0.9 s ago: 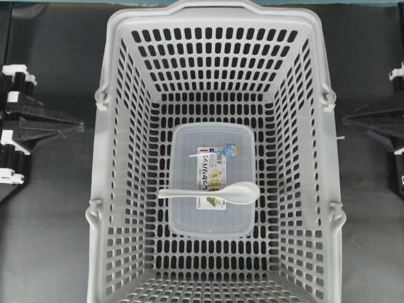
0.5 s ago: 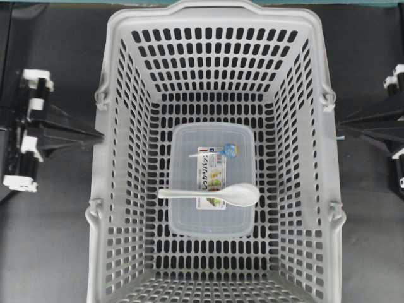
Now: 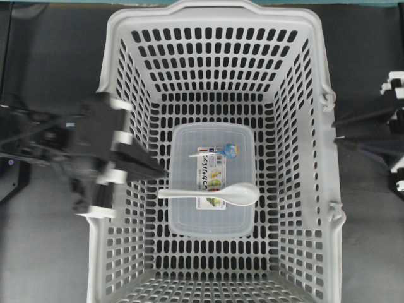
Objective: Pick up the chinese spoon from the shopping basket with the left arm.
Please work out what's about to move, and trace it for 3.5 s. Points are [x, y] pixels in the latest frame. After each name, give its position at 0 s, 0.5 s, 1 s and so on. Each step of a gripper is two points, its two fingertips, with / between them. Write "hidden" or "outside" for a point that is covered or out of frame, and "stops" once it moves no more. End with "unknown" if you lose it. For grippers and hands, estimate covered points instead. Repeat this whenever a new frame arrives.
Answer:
robot's left gripper: [169, 173]/[168, 178] [201, 177]/[200, 190] [215, 173]/[212, 218] [207, 183]/[204, 216] [208, 191]/[207, 200] [218, 175]/[217, 188] [224, 179]/[223, 191] [218, 181]/[218, 192]
robot's right gripper: [354, 142]/[351, 111] [359, 153]/[352, 103] [359, 154]/[353, 104] [359, 155]/[352, 106] [358, 157]/[351, 109] [360, 156]/[353, 107] stops

